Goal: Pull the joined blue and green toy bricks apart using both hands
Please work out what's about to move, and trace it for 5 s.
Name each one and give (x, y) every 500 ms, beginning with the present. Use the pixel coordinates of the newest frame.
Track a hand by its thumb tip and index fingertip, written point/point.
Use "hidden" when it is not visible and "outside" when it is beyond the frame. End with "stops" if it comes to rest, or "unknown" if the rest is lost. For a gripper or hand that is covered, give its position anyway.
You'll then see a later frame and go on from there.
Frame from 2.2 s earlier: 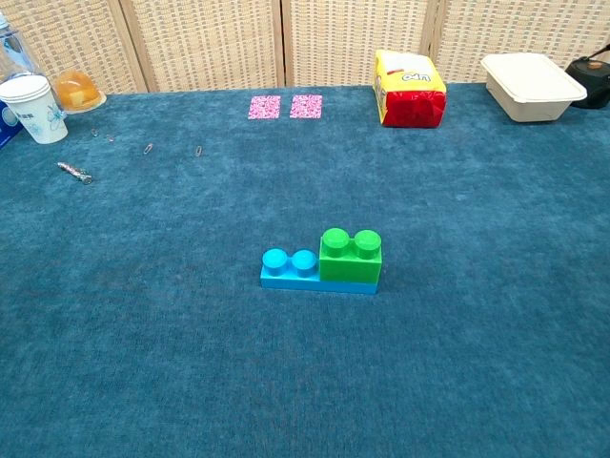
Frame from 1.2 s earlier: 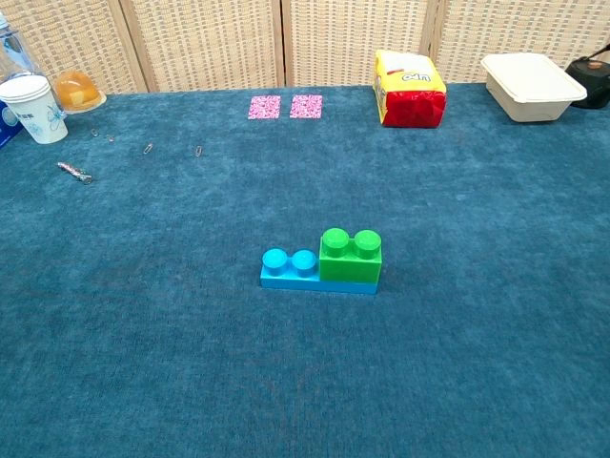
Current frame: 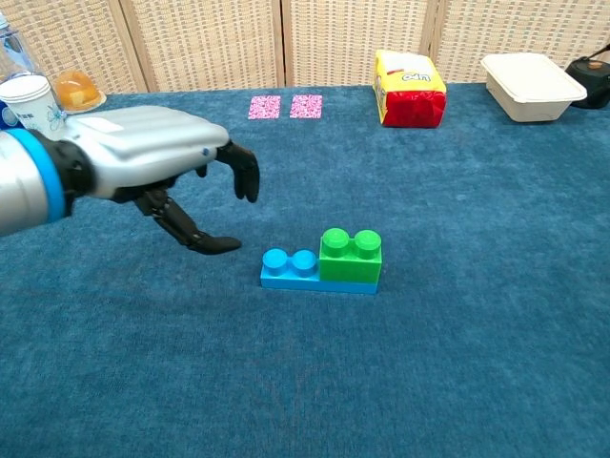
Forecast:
long blue toy brick: (319, 274) (319, 274) (319, 274) (319, 274) (315, 270) (310, 265) (297, 224) (314, 192) (371, 192) (418, 208) (423, 212)
green toy brick: (351, 257) (351, 257) (351, 257) (351, 257) (346, 255) (339, 253) (326, 211) (348, 183) (409, 186) (460, 205) (467, 210)
left robot hand: (239, 244)/(253, 199) (268, 269)/(274, 228) (287, 276)/(292, 239) (285, 282)/(294, 248) (283, 269)/(291, 244) (282, 250)/(289, 236) (269, 209)/(275, 196) (287, 171)/(295, 159) (345, 167)/(353, 156) (394, 182)/(401, 172) (401, 188)/(406, 179)
right robot hand: outside outside outside outside outside outside outside outside (592, 202)/(569, 155) (551, 205)/(517, 157) (534, 221)/(499, 165)

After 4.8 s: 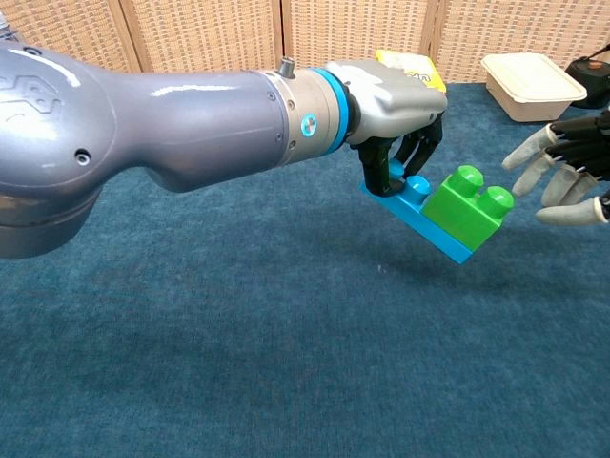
long blue toy brick: (422, 211) (423, 215) (420, 223) (420, 210) (431, 200) (445, 197) (444, 197) (425, 207) (400, 189) (346, 179) (318, 204)
green toy brick: (467, 208) (467, 213) (465, 221) (464, 208) (476, 198) (490, 196) (487, 194) (490, 177) (513, 188) (488, 255) (479, 270)
left robot hand: (401, 186)/(407, 177) (401, 191)/(405, 182) (399, 200)/(404, 190) (400, 188)/(405, 177) (407, 184)/(415, 170) (419, 184)/(427, 168) (416, 187)/(425, 170) (403, 191)/(415, 175) (383, 165)/(393, 151) (323, 158)/(330, 146) (294, 184)/(300, 173)
right robot hand: (539, 215)/(504, 165) (526, 230)/(491, 166) (523, 229)/(495, 164) (523, 224)/(495, 156) (511, 221)/(483, 152) (497, 216)/(478, 159) (488, 209)/(484, 160) (490, 193)/(498, 142) (515, 203)/(518, 153) (531, 230)/(509, 184) (557, 222)/(528, 175)

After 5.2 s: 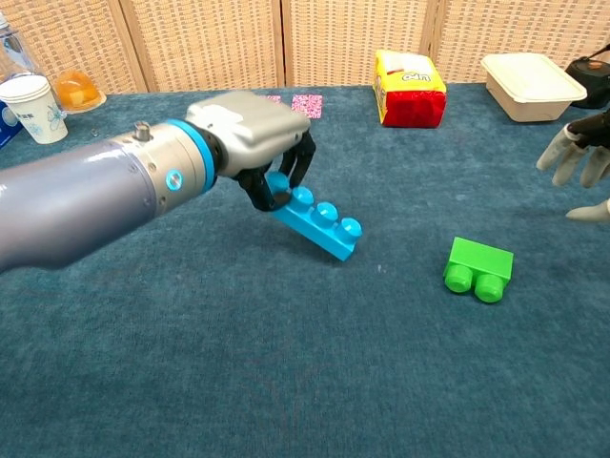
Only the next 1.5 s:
long blue toy brick: (311, 217) (307, 240) stops
left robot hand: (287, 198)/(293, 187) (244, 221)/(281, 150) (119, 213)/(158, 97) (11, 217)/(38, 92)
right robot hand: (568, 215)/(539, 167) (581, 206)/(553, 157) (596, 198)/(573, 147) (608, 196)/(594, 145)

